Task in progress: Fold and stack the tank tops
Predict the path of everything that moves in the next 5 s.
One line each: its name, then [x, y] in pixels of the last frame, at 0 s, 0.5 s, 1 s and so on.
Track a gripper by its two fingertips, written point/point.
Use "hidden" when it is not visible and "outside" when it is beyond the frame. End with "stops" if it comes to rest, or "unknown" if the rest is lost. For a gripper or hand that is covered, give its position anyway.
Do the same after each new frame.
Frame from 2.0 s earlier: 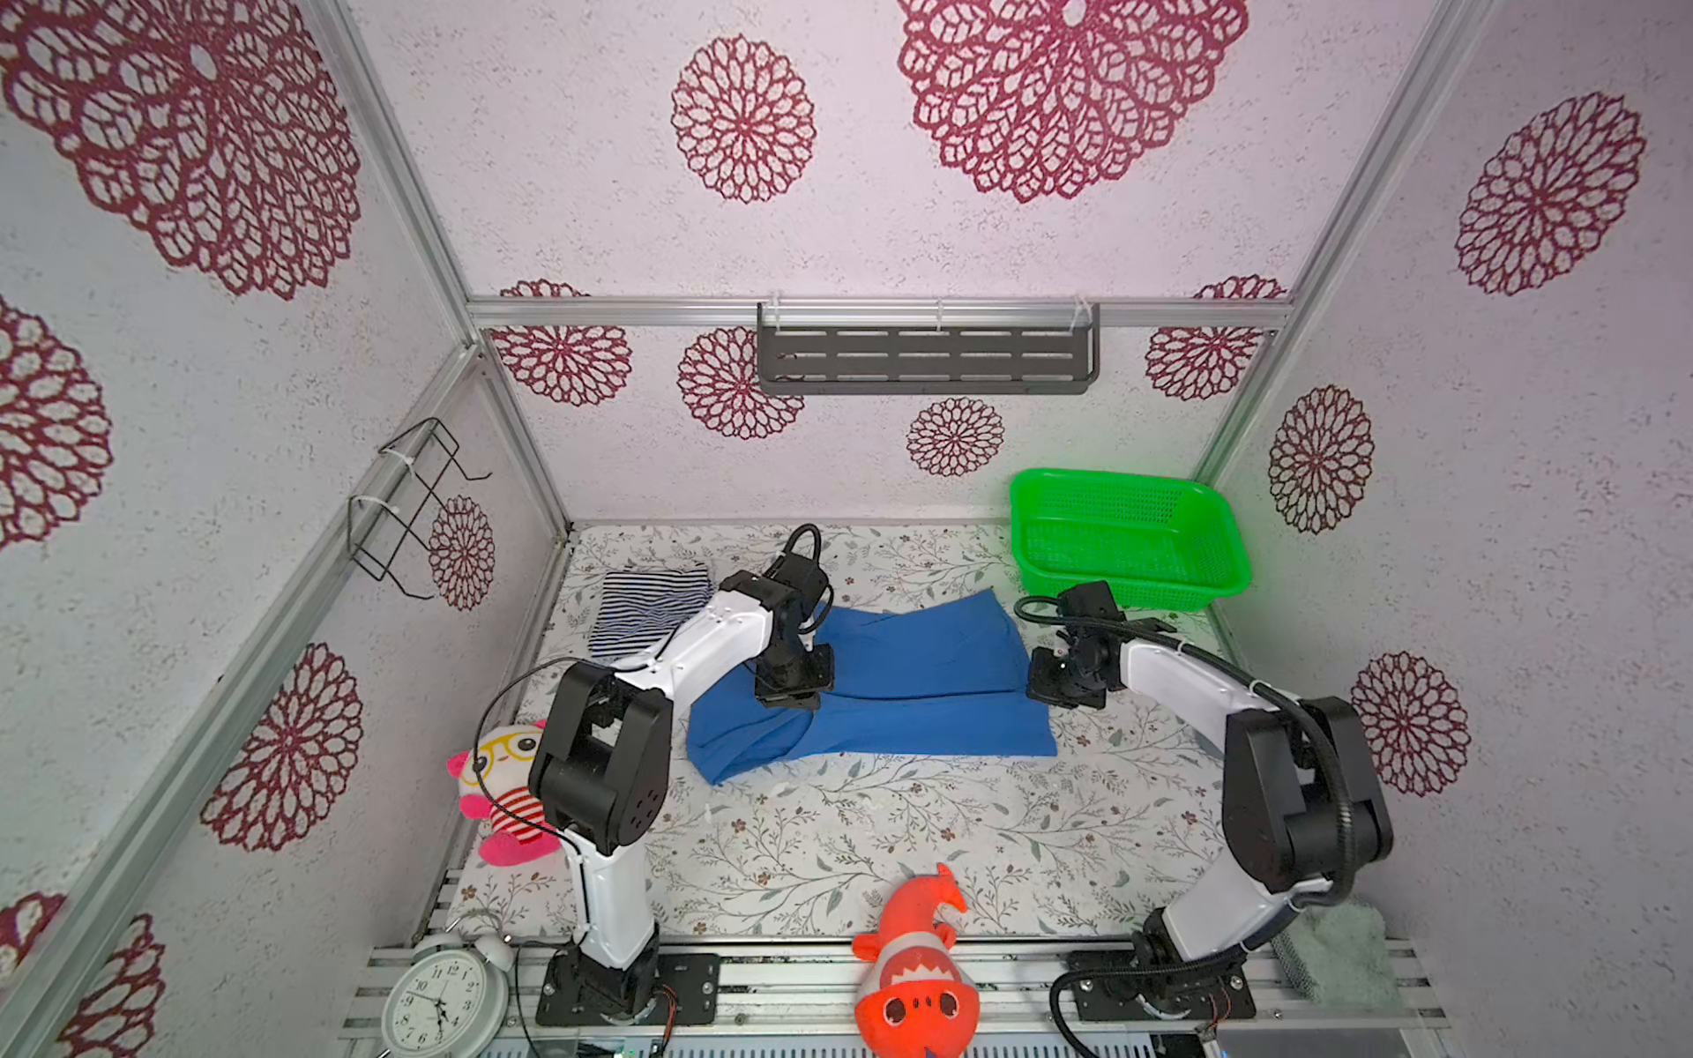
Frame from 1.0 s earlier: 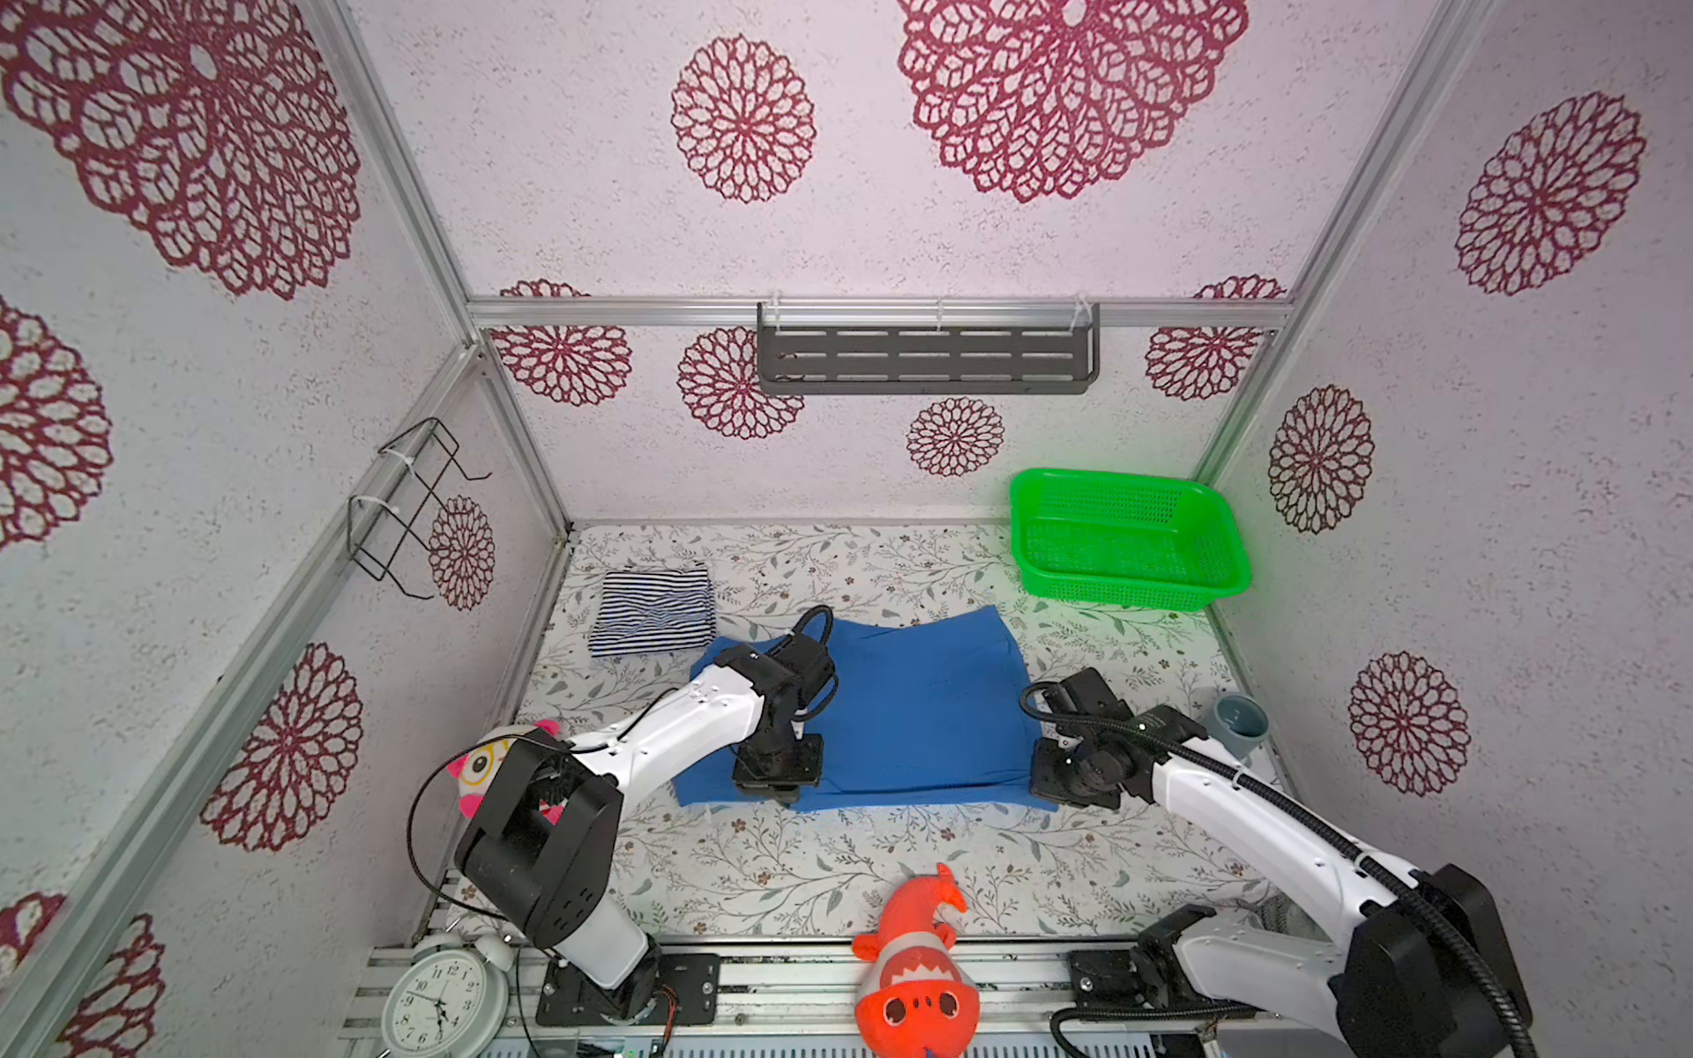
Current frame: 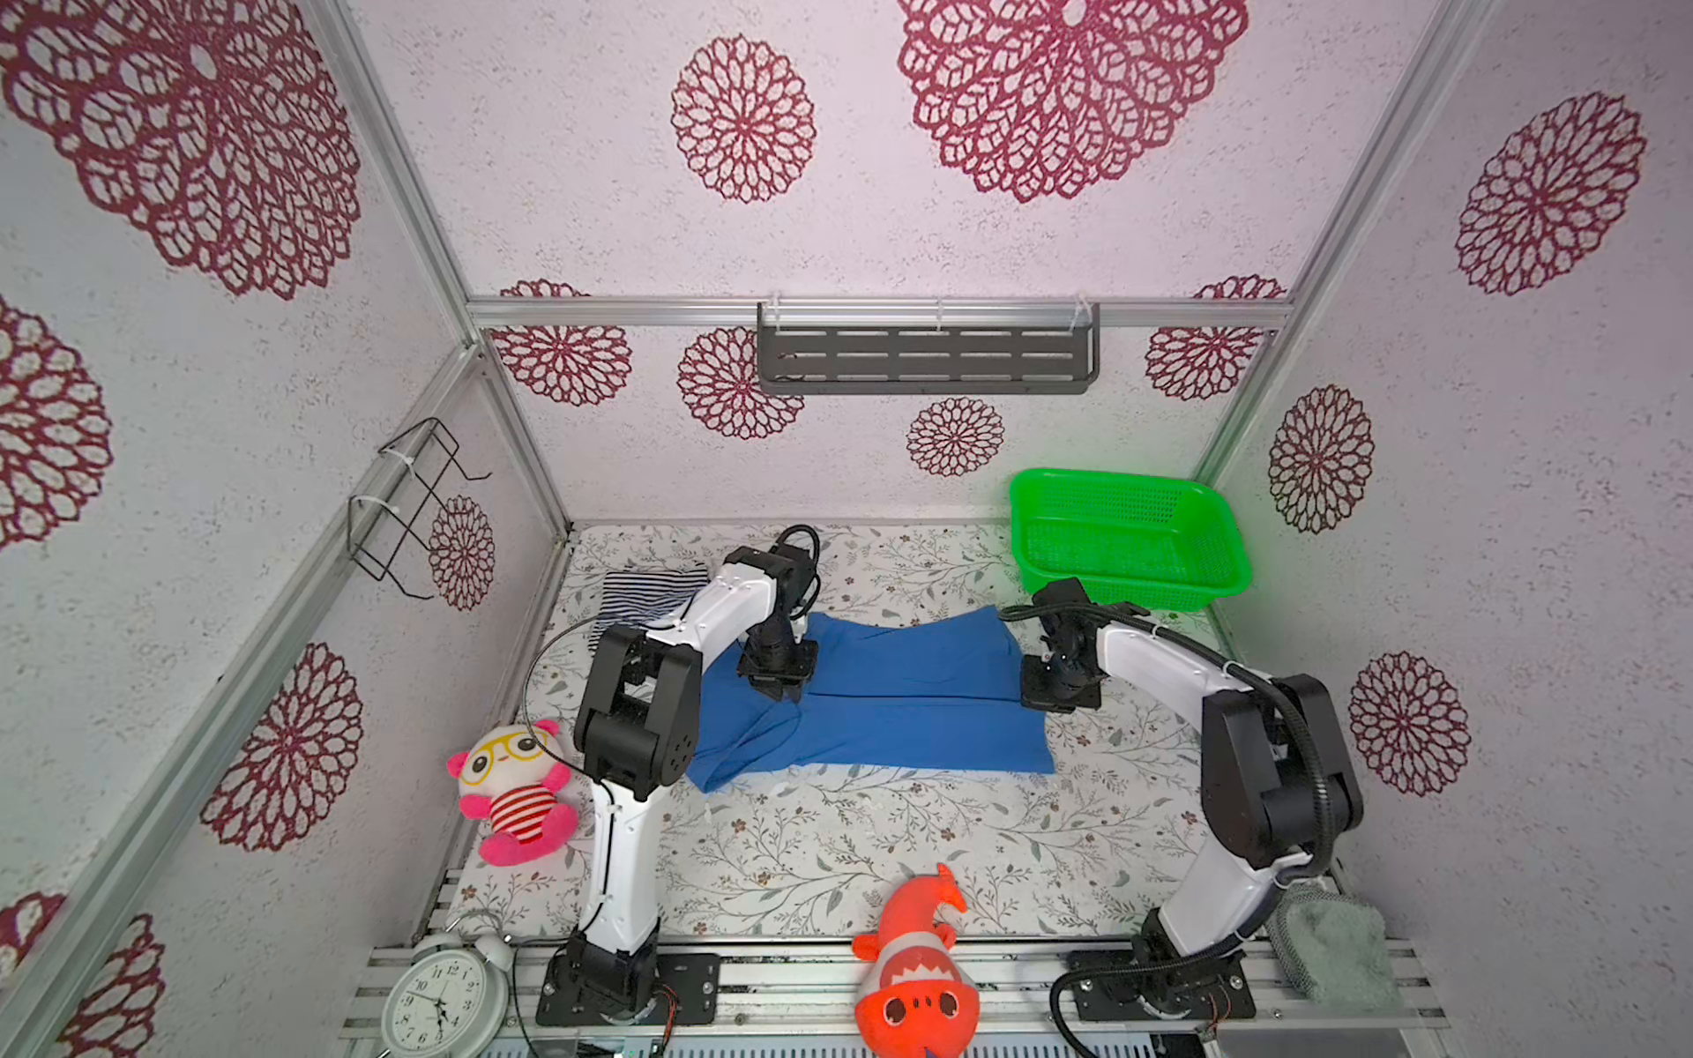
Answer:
robot's left gripper: [781, 698]/[797, 699] [699, 730]/[740, 733] [705, 773]/[722, 773] [697, 754]/[698, 754] [678, 749]/[678, 748] [688, 642]/[710, 639] [764, 627]/[792, 624] [797, 620]/[825, 616] [819, 623]/[821, 623] [815, 622]/[816, 622] [799, 611]/[800, 611]
robot's right gripper: [1042, 705]/[1043, 705] [1038, 685]/[1063, 688] [1025, 686]/[1050, 691] [1011, 695]/[1034, 701] [1012, 678]/[1033, 683] [1019, 645]/[1041, 648] [998, 609]/[1018, 611] [996, 612]/[1015, 614] [985, 600]/[1004, 602] [995, 598]/[996, 598] [1004, 590]/[1005, 590]

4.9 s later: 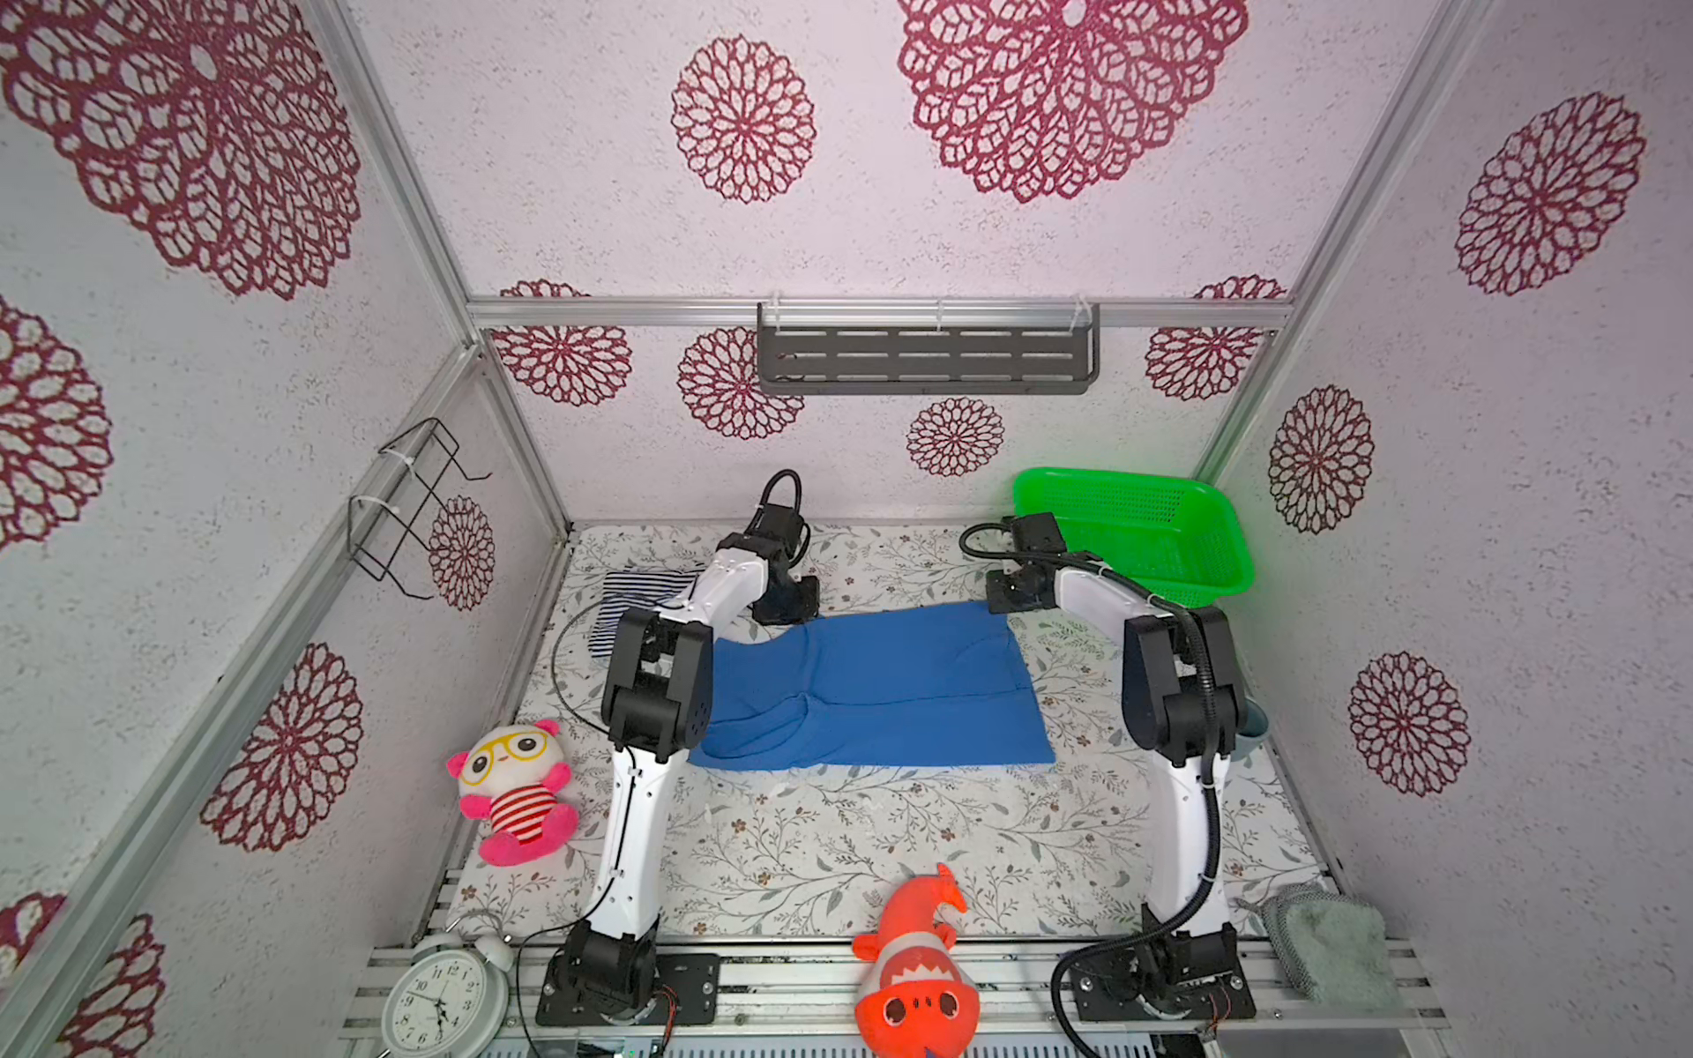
robot's left gripper: [802, 616]/[803, 616] [798, 612]/[799, 612] [804, 663]/[806, 663] [757, 685]/[801, 681] [707, 644]/[742, 637] [714, 658]/[735, 655] [708, 681]/[710, 681] [682, 717]/[706, 707] [669, 672]/[700, 659] [706, 691]/[711, 689] [687, 684]/[713, 675]
robot's right gripper: [1004, 594]/[1004, 594] [1009, 601]/[1009, 601] [1030, 638]/[1031, 637] [1044, 689]/[1062, 689] [1007, 657]/[1025, 659] [991, 668]/[1007, 672] [997, 683]/[1012, 688] [1009, 683]/[1026, 690] [1033, 658]/[1056, 663] [1008, 681]/[1022, 684] [999, 660]/[1012, 662]

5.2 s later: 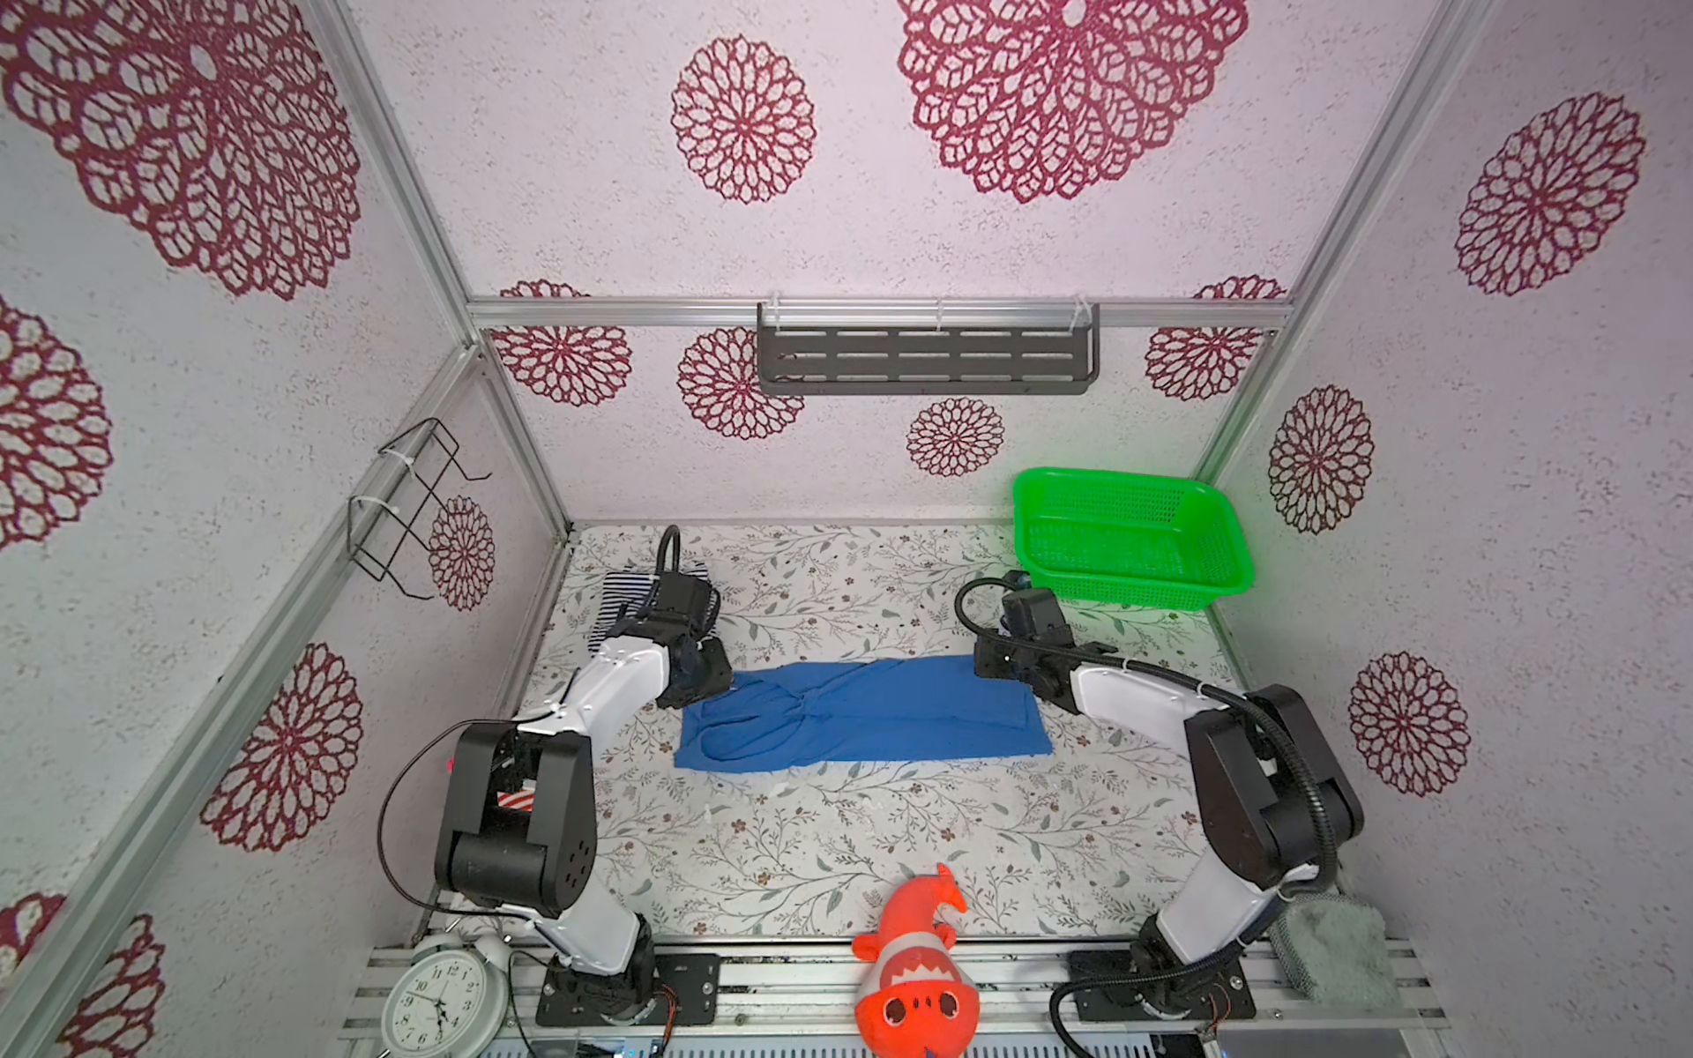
blue tank top: [862, 712] [871, 709] [881, 710] [885, 712] [880, 712] [876, 712] [873, 704] [872, 698] [873, 690] [870, 677] [869, 677]
robot's left gripper: [697, 690]/[719, 681] [731, 712]/[750, 704] [786, 610]/[804, 603] [772, 575]/[799, 569] [768, 635]/[790, 627] [805, 583]/[823, 575] [807, 583]/[832, 573] [782, 612]/[803, 604] [821, 591]/[838, 582] [839, 583]/[866, 569] [768, 602]/[810, 588]
robot's right gripper: [980, 647]/[993, 647] [968, 671]/[980, 671] [966, 730]/[983, 733] [941, 664]/[962, 665] [932, 694]/[949, 693] [918, 730]/[937, 733] [916, 675]/[943, 677] [921, 706]/[943, 707] [917, 721]/[937, 724] [889, 724]/[916, 735] [935, 741]/[964, 749]

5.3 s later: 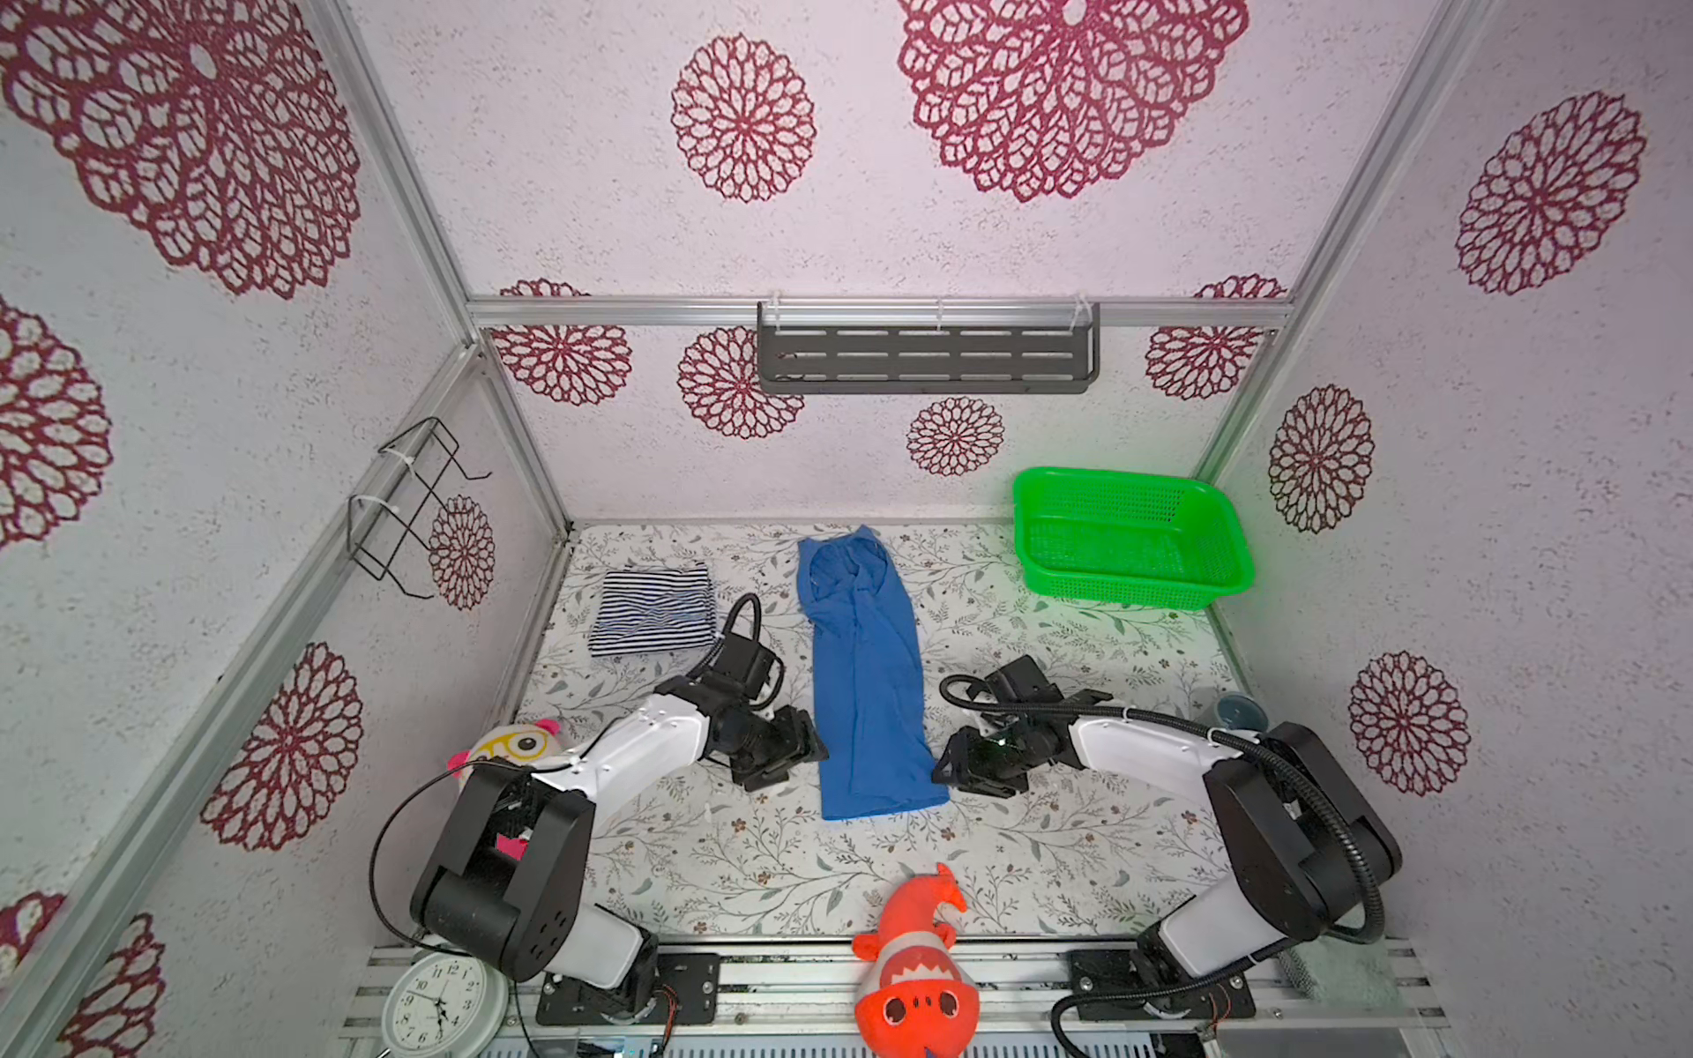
blue tank top: [868, 677] [868, 677] [866, 685] [862, 678] [858, 651] [857, 635] [857, 630] [857, 630] [855, 654] [852, 690] [852, 690]
robot's left gripper: [789, 775]/[826, 754] [813, 819]/[838, 802] [830, 816]/[831, 815] [818, 793]/[819, 793] [816, 692]/[817, 692] [810, 649]/[811, 648] [787, 606]/[811, 591] [816, 635]/[837, 623] [819, 716]/[841, 705] [816, 705]/[839, 695] [779, 740]/[811, 726]
robot's right gripper: [932, 780]/[957, 788] [926, 789]/[945, 794] [935, 805]/[937, 805] [927, 787]/[928, 787] [918, 689]/[918, 688] [906, 637]/[907, 637] [899, 596]/[926, 596] [894, 620]/[909, 621] [885, 686]/[900, 688] [878, 686]/[894, 687] [905, 714]/[929, 715]

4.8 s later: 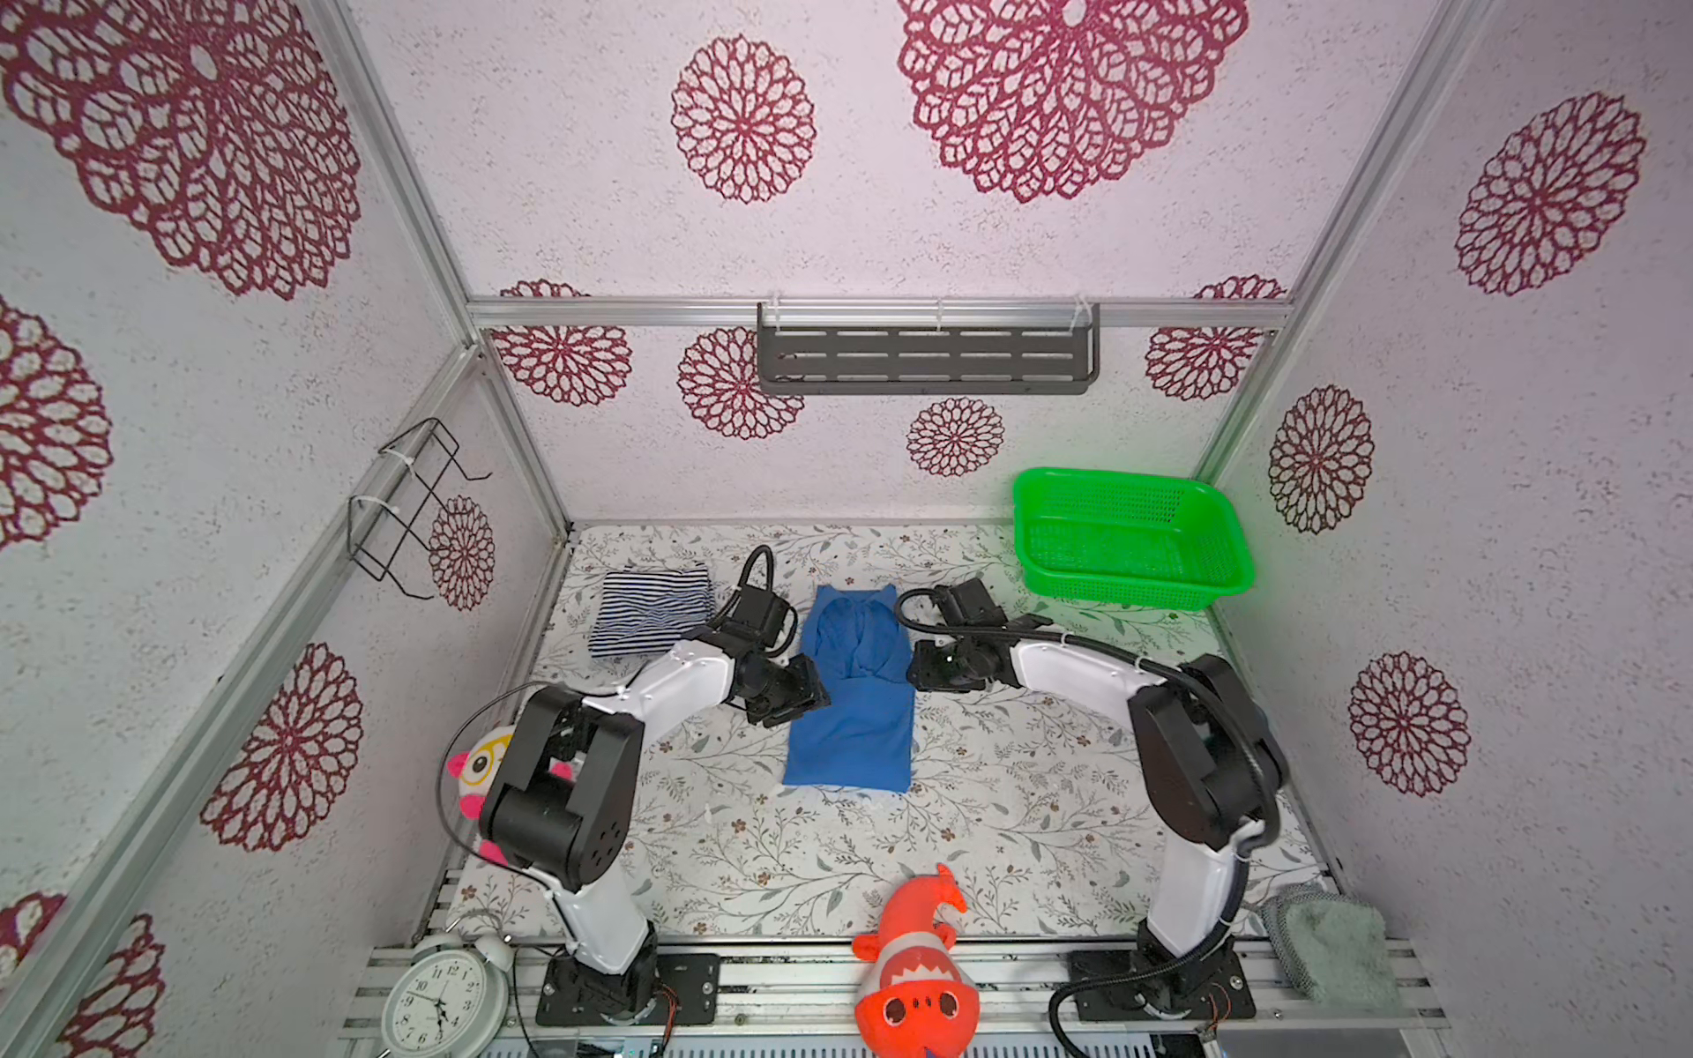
blue tank top: [852, 690] [852, 690] [852, 690] [852, 690] [852, 692] [852, 695] [851, 683] [849, 661] [844, 648] stops
robot's left gripper: [804, 713]/[830, 701] [766, 809]/[803, 787] [781, 810]/[814, 783] [792, 787]/[811, 769] [795, 780]/[797, 779] [790, 781]/[791, 780] [801, 703]/[802, 702] [801, 644]/[802, 643] [793, 603]/[802, 597] [756, 581]/[780, 567] [814, 626]/[838, 614]
robot's right gripper: [906, 677]/[925, 678] [906, 783]/[935, 790] [891, 788]/[917, 800] [891, 787]/[910, 795] [908, 794]/[909, 794] [920, 788]/[921, 789] [921, 734]/[922, 734] [916, 649]/[917, 649] [905, 604]/[905, 604] [913, 586]/[933, 588] [867, 632]/[879, 633]

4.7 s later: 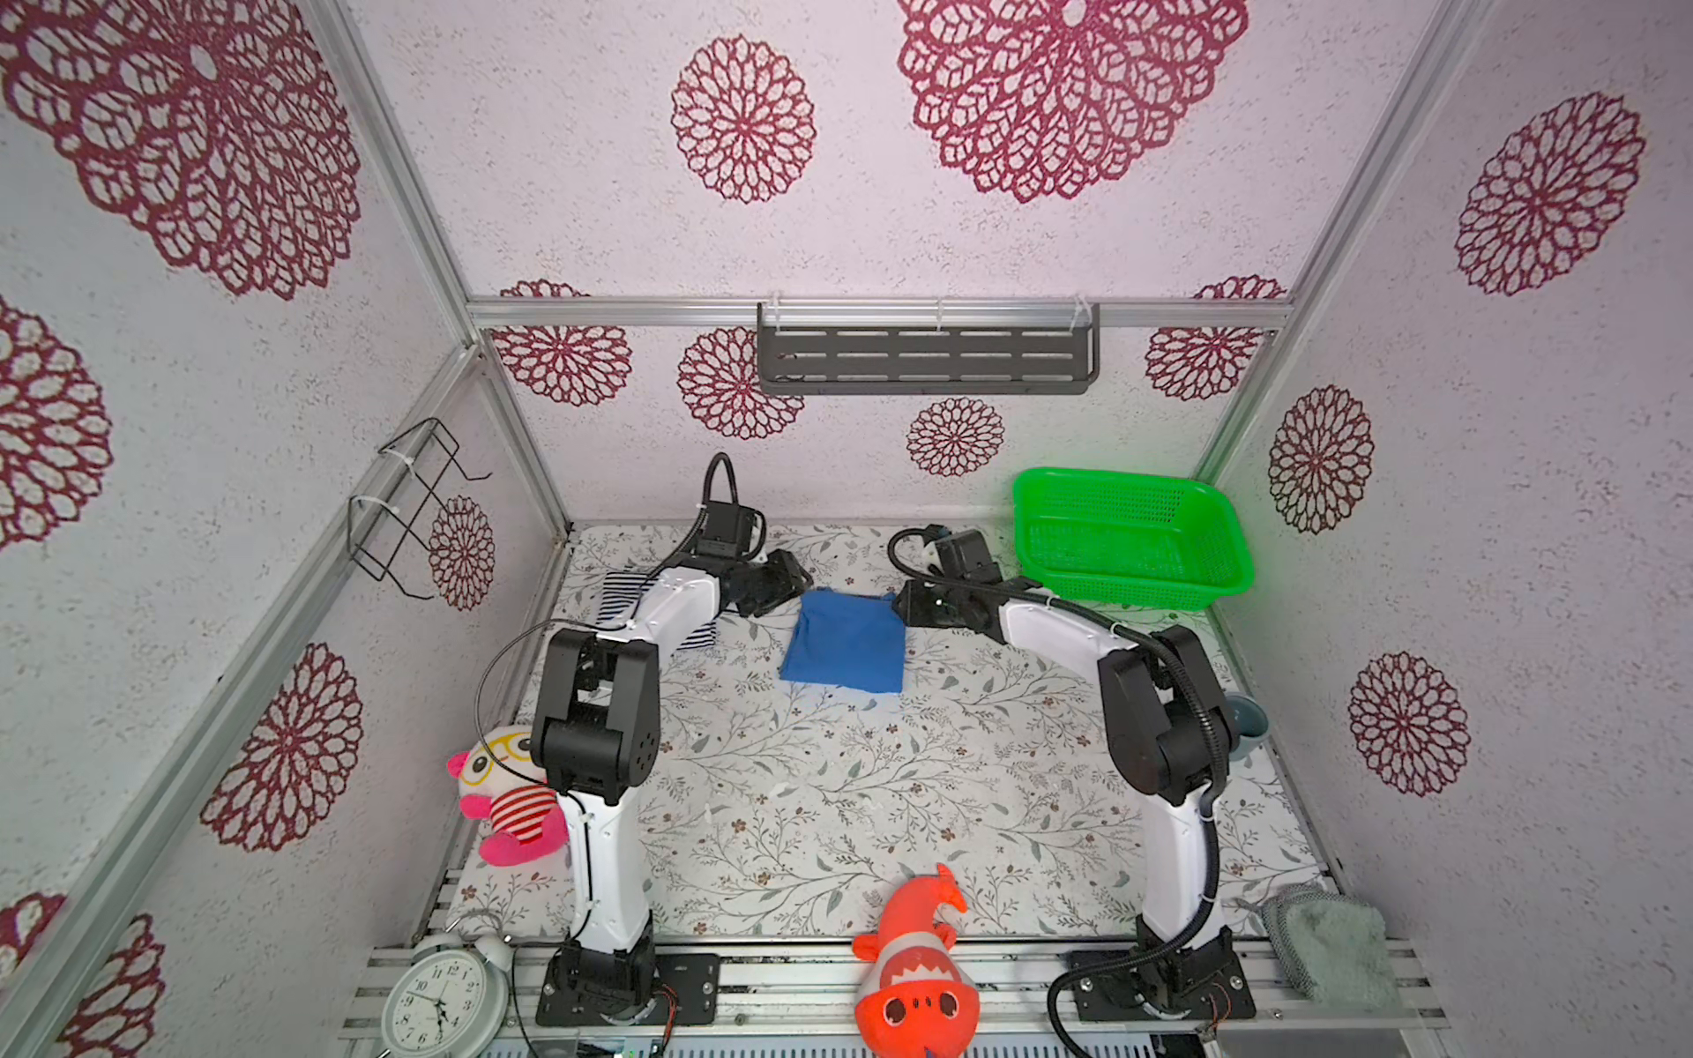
blue tank top: [844, 640] [844, 640] [846, 640] [846, 640] [848, 639] [853, 633] [840, 632] [787, 632] [746, 612] [709, 587] [686, 566]
robot's left gripper: [789, 593]/[812, 580] [792, 621]/[815, 608] [765, 607]/[808, 588] [779, 645]/[825, 628] [801, 658]/[835, 639] [821, 651]/[837, 642] [812, 643]/[814, 643] [756, 625]/[759, 626] [722, 554]/[725, 554] [694, 562]/[697, 563] [664, 536]/[667, 536]
robot's right gripper: [893, 605]/[906, 606] [883, 637]/[895, 639] [904, 612]/[937, 621] [890, 633]/[923, 646] [874, 633]/[905, 649] [862, 625]/[890, 640] [856, 623]/[884, 636] [901, 630]/[930, 643] [899, 636]/[929, 646] [903, 645]/[934, 654] [907, 646]/[938, 656]

